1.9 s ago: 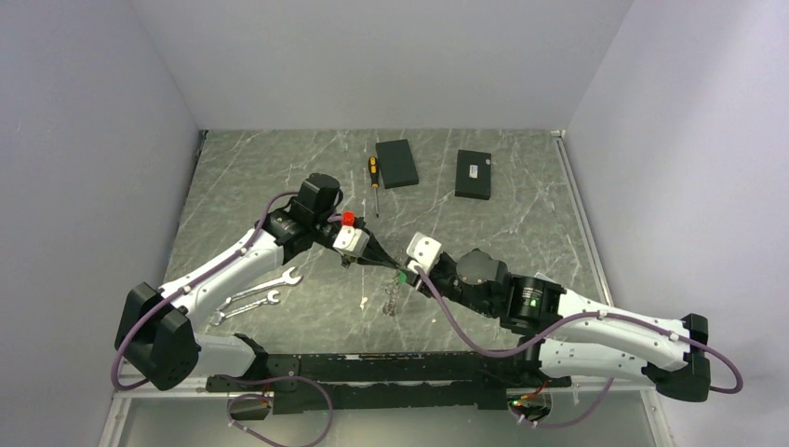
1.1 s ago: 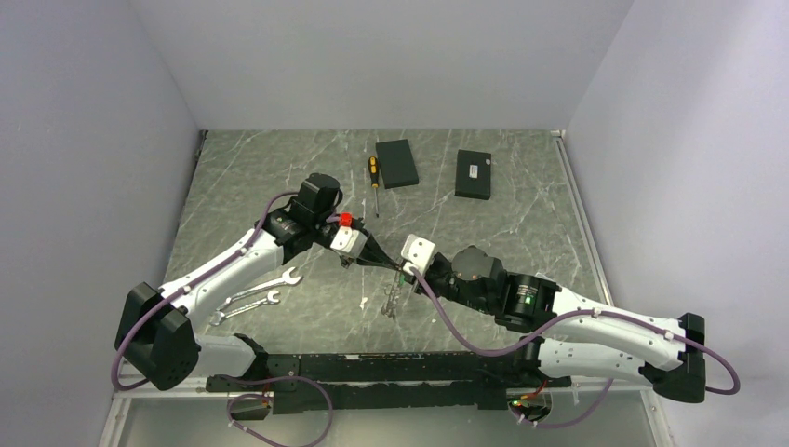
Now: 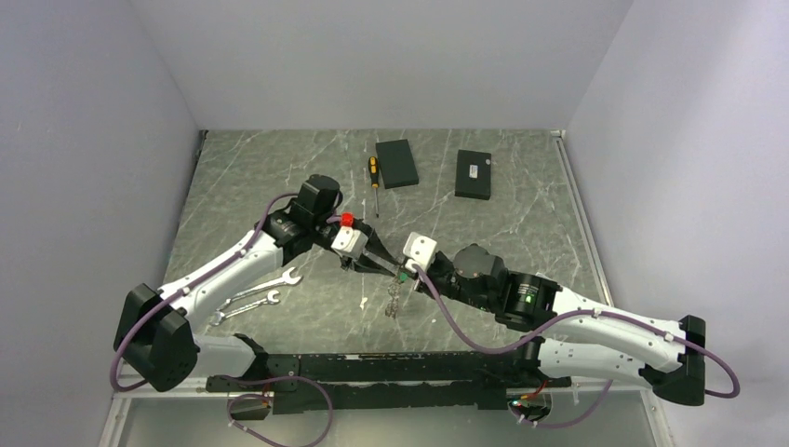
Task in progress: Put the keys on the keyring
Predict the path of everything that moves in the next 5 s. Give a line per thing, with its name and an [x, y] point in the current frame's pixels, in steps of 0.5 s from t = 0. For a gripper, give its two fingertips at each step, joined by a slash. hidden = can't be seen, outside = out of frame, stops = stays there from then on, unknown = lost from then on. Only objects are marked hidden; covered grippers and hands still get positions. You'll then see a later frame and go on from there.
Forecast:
large metal keyring: [396, 290] [398, 276] [401, 262] [404, 252] [409, 242] [414, 240] [413, 239] [410, 237] [409, 234] [412, 235] [414, 239]
key with green tag: [403, 275] [409, 264] [414, 254] [417, 244] [413, 243] [418, 247] [420, 243] [422, 237] [424, 230] [421, 232] [417, 236]
key with black tag: [391, 311] [397, 298] [404, 285] [399, 280] [400, 278] [433, 257] [433, 256] [424, 261] [418, 264] [422, 266] [425, 272]
robot's left gripper: [399, 264]/[395, 275] [403, 231]/[393, 273] [382, 210]/[393, 251] [383, 208]/[402, 239] [406, 229]/[409, 235] [405, 227]/[408, 234] [397, 214]/[408, 250] [374, 216]/[391, 256] [384, 232]/[402, 259] [407, 235]/[420, 265] [411, 230]/[422, 253]
robot's right gripper: [400, 267]/[400, 267] [404, 268]/[404, 267] [412, 235]/[412, 235] [415, 229]/[415, 229] [413, 230]/[413, 230] [417, 234]/[417, 234] [414, 242]/[414, 242] [413, 232]/[414, 232] [423, 216]/[424, 216] [423, 216]/[423, 216] [416, 225]/[417, 225]

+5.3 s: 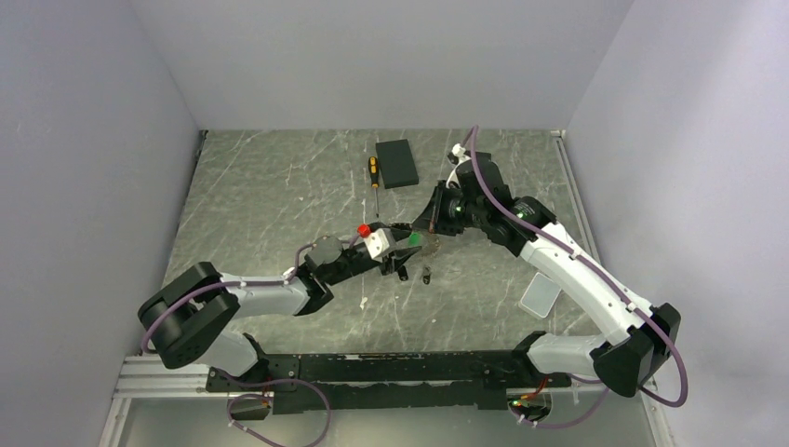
large metal keyring: [415, 241] [414, 245] [412, 244] [409, 245] [399, 248] [397, 252] [402, 255] [400, 261] [399, 267] [405, 288] [397, 289]
key with green tag: [415, 238] [409, 240] [404, 241] [397, 244] [390, 249] [387, 254] [395, 259] [410, 263] [412, 276] stops
key with black tag: [427, 275] [401, 271] [397, 267] [388, 267] [379, 271] [394, 273] [412, 277] [407, 283] [375, 278] [387, 287] [378, 283]
robot's left gripper: [415, 233]/[421, 246] [415, 239]/[415, 239] [407, 241]/[407, 241] [401, 243]/[401, 243] [393, 248]/[393, 248] [387, 251]/[387, 251] [381, 262]/[390, 283] [387, 248]/[392, 271] [402, 249]/[403, 266] [398, 261]/[398, 274] [407, 262]/[407, 271]
robot's right gripper: [414, 225]/[415, 225] [416, 227]/[416, 227] [417, 230]/[418, 230] [414, 234]/[414, 234] [408, 239]/[408, 239] [405, 243]/[405, 243] [409, 244]/[409, 244] [413, 249]/[413, 249] [406, 264]/[406, 263] [413, 263]/[413, 263] [411, 267]/[411, 267]

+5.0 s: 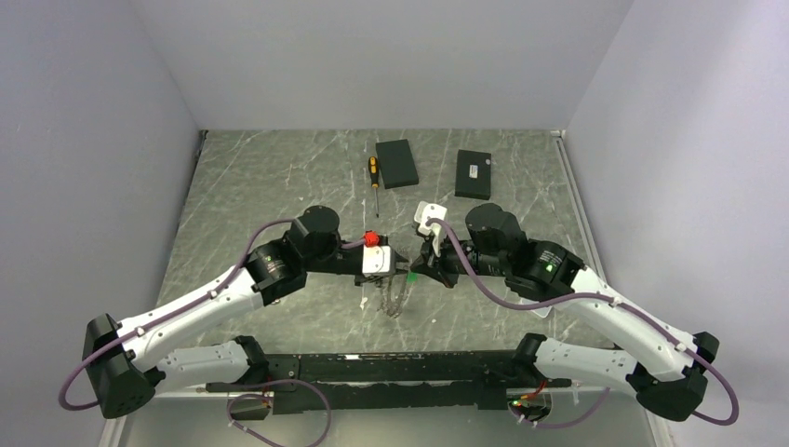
large metal keyring: [397, 289] [401, 286] [411, 291] [410, 283] [408, 275] [405, 275] [401, 275] [399, 274] [394, 276] [399, 276] [403, 274]
key with black tag: [377, 283] [379, 302] [408, 322] [422, 317] [422, 309] [413, 309] [403, 310] [403, 309] [382, 312] [385, 314] [392, 313]
robot's left gripper: [407, 262]/[407, 271] [413, 268]/[412, 271] [413, 269]/[413, 269] [405, 260]/[405, 260] [401, 252]/[401, 252] [401, 253]/[401, 253] [402, 256]/[402, 256] stops
robot's right gripper: [411, 267]/[411, 267] [413, 268]/[413, 268] [414, 269]/[414, 267] [409, 261]/[415, 247] [411, 254]/[414, 248] [407, 270]/[415, 246] [406, 264]/[413, 246] [406, 255]/[406, 254] [401, 258]/[401, 257] [405, 262]/[410, 246] [415, 265]/[418, 253]

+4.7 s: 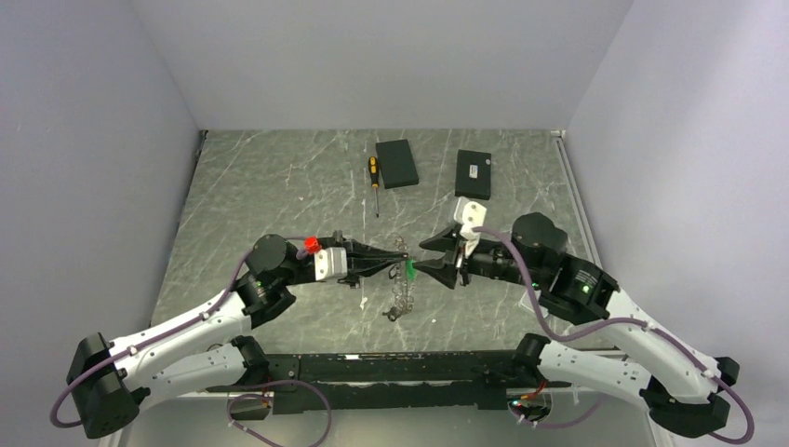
large metal keyring: [402, 275] [404, 273] [406, 274] [405, 274] [405, 273] [405, 269] [402, 260] [399, 252] [404, 261] [399, 261] [395, 275]
key with green tag: [411, 268] [409, 263] [409, 262] [409, 262] [409, 261] [408, 261] [405, 258] [411, 246] [417, 253] [417, 264] [411, 278]
key with black tag: [391, 315] [393, 311] [407, 311] [400, 308] [396, 307] [395, 304] [392, 294] [385, 275] [396, 292] [389, 280] [401, 269]
robot's left gripper: [407, 256]/[407, 256] [407, 255]/[407, 255] [407, 255]/[407, 255] [408, 255]/[408, 255] [409, 254]/[409, 254] [407, 251]/[408, 254] [394, 236]/[402, 267] [383, 240]/[394, 284] [390, 243]/[405, 275] [400, 257]/[400, 258] [385, 250]/[395, 285]
robot's right gripper: [413, 263]/[419, 245] [410, 265]/[412, 256] [409, 263]/[411, 257] [410, 260]/[411, 258] [411, 258]/[411, 257] [408, 257]/[409, 257] [406, 260]/[406, 260] [411, 234]/[411, 233] [416, 243]/[417, 243] [417, 253]/[417, 253] [411, 267]/[411, 267]

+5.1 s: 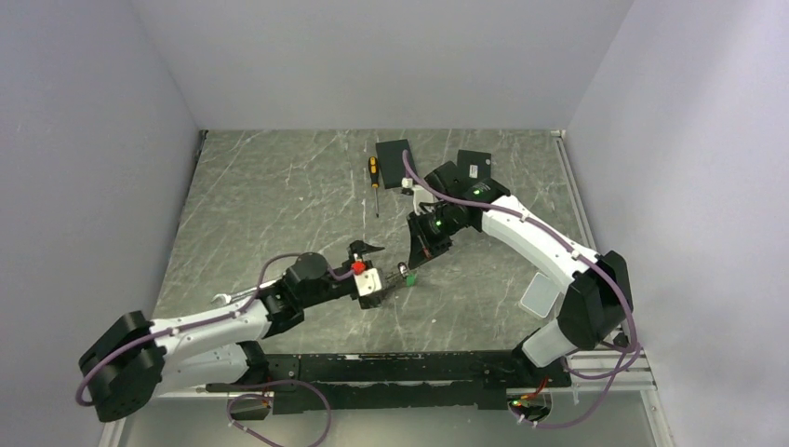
large metal keyring: [394, 277] [401, 281] [408, 268] [403, 263] [396, 261] [410, 278] [402, 281] [390, 286] [396, 283] [402, 272] [397, 276]
key with green tag: [411, 279] [407, 268] [410, 265] [409, 268] [405, 272] [396, 270] [391, 275] [382, 277] [384, 277] [396, 272] [404, 272]
key with black tag: [402, 268] [395, 300] [399, 286] [411, 283] [422, 283] [425, 304] [422, 308] [395, 303] [380, 296] [390, 295] [391, 299]
robot's left gripper: [384, 249]/[394, 285] [392, 262]/[399, 291] [403, 284]/[414, 309] [405, 263]/[415, 285] [410, 270]/[412, 274] [400, 270]/[400, 270] [395, 271]/[395, 271] [386, 274]/[386, 274] [386, 278]/[386, 279] [382, 270]/[389, 292] [376, 260]/[382, 282]

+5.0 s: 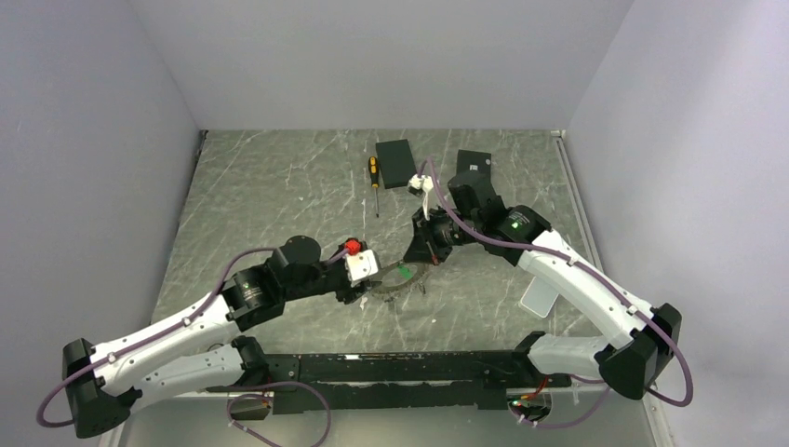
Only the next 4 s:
large metal keyring: [397, 277] [395, 270] [393, 269] [387, 252] [380, 241] [373, 244] stops
key with green tag: [404, 272] [397, 275] [398, 278] [398, 266] [396, 252] [391, 249] hidden hidden hidden
key with black tag: [391, 300] [388, 293] [380, 290] [402, 255] [392, 235] [381, 224] [386, 216] stops
robot's left gripper: [375, 260]/[381, 282] [386, 269]/[386, 269] [381, 269]/[381, 269] [378, 249]/[378, 249] [370, 227]/[370, 227] [370, 241]/[371, 241] [369, 244]/[374, 275] [337, 209]/[360, 243] [274, 205]/[312, 225]
robot's right gripper: [405, 257]/[405, 257] [405, 256]/[405, 256] [400, 260]/[409, 246] [407, 258]/[417, 240] [428, 229]/[447, 218] [438, 224]/[461, 217] [437, 223]/[462, 217] [434, 219]/[471, 211] [426, 210]/[461, 205]

